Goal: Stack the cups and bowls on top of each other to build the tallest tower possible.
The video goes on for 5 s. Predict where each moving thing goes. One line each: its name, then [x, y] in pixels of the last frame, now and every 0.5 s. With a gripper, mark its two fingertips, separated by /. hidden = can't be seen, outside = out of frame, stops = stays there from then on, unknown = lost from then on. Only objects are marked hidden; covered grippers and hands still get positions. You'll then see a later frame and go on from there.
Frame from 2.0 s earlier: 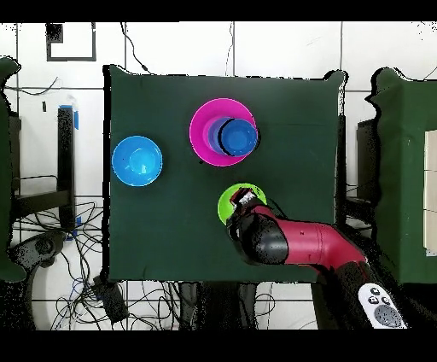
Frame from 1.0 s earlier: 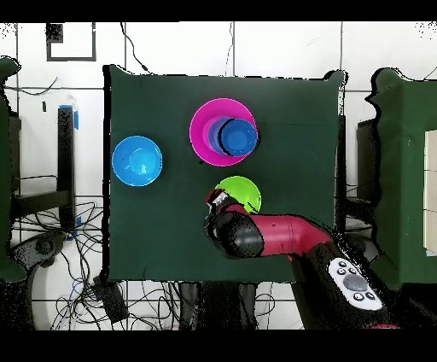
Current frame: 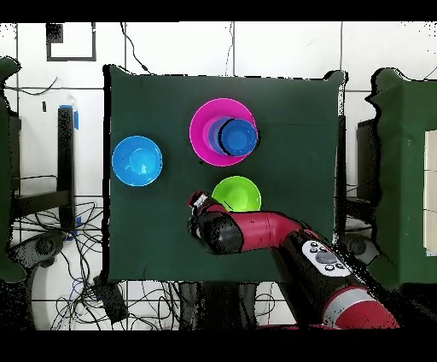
green bowl: [236, 200] [236, 200] [236, 200] [236, 200] [236, 200] [246, 201] [246, 201] [243, 199] [243, 199] [239, 202] [231, 218]
gripper: [201, 194]/[210, 203] [212, 190]/[221, 199] [222, 182]/[231, 191] [211, 184]/[220, 192] [204, 187]/[213, 195] [217, 188]/[225, 196] [228, 191]/[236, 200] [224, 196]/[232, 204] [216, 198]/[225, 206] [214, 198]/[223, 206] [219, 198]/[221, 199]

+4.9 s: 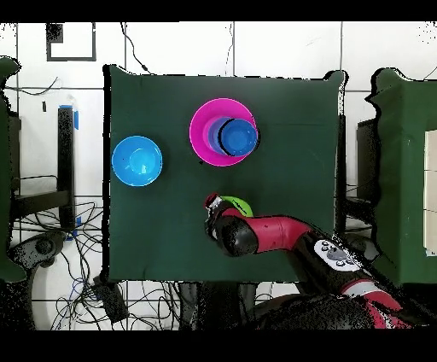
green bowl: [230, 219] [236, 215] [251, 208] [253, 204] [253, 204] [256, 206] [264, 209] [269, 213] [267, 211] [264, 204] [261, 196]
gripper: [218, 198]/[220, 200] [226, 195]/[227, 197] [237, 191]/[237, 191] [246, 191]/[246, 191] [248, 189]/[248, 189] [249, 190]/[249, 190] [259, 192]/[259, 192] [266, 194]/[266, 194] [262, 193]/[262, 193] [260, 183]/[260, 183] [257, 175]/[257, 175]

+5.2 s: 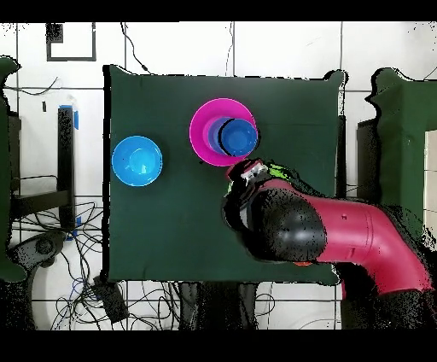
green bowl: [260, 193] [257, 183] [257, 178] [260, 178] [257, 177] [252, 171] [248, 163] [248, 157] stops
gripper: [257, 171]/[257, 171] [254, 159]/[254, 159] [253, 156]/[253, 156] [255, 157]/[255, 157] [251, 156]/[251, 156] [246, 150]/[246, 150] [242, 139]/[242, 139] [245, 135]/[245, 135] stops

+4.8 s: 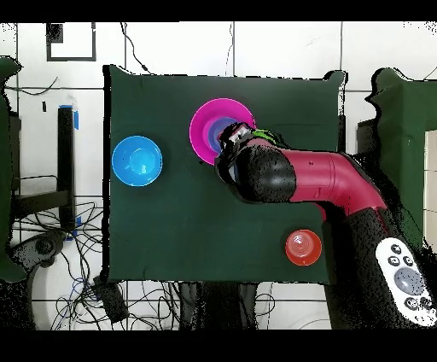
green bowl: [249, 158] [251, 155] [253, 153] [258, 152] [262, 154] [262, 157] [251, 183] [247, 193] [254, 192] [272, 179] [287, 177]
gripper: [244, 136]/[244, 136] [244, 132]/[244, 132] [244, 131]/[244, 131] [250, 131]/[250, 131] [254, 132]/[254, 132] [253, 134]/[253, 134] [244, 161]/[244, 161] [246, 175]/[246, 175] [251, 173]/[251, 173] [267, 156]/[267, 156] [279, 152]/[279, 152]

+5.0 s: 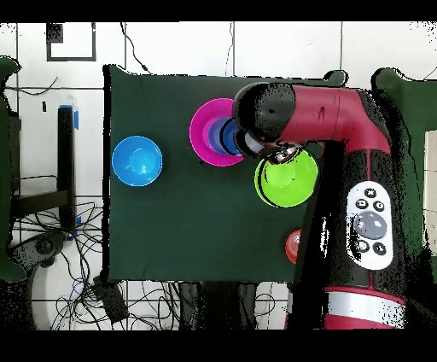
green bowl: [287, 177] [279, 179] [266, 165] [258, 150] [256, 143] [255, 143] [253, 141] [252, 141] [252, 141] [251, 141] [248, 139]
gripper: [279, 152]/[279, 152] [271, 153]/[271, 153] [258, 138]/[258, 138] [247, 124]/[247, 124] [243, 117]/[243, 117] [244, 118]/[244, 118] [242, 117]/[242, 117] [241, 117]/[241, 117] [243, 119]/[243, 119] [239, 119]/[239, 119] [235, 117]/[235, 117]

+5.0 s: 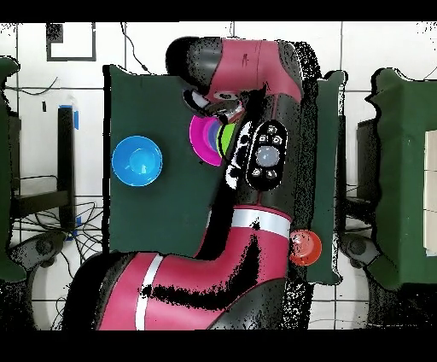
green bowl: [248, 139] [245, 138] [242, 137] [240, 136] stops
gripper: [235, 117]/[235, 117] [233, 117]/[233, 117] [231, 116]/[231, 116] [229, 114]/[229, 114] [228, 114]/[228, 114] [228, 113]/[228, 113] [224, 101]/[233, 114] [225, 98]/[233, 111] [225, 95]/[233, 108] [220, 86]/[230, 102] [214, 77]/[225, 96]

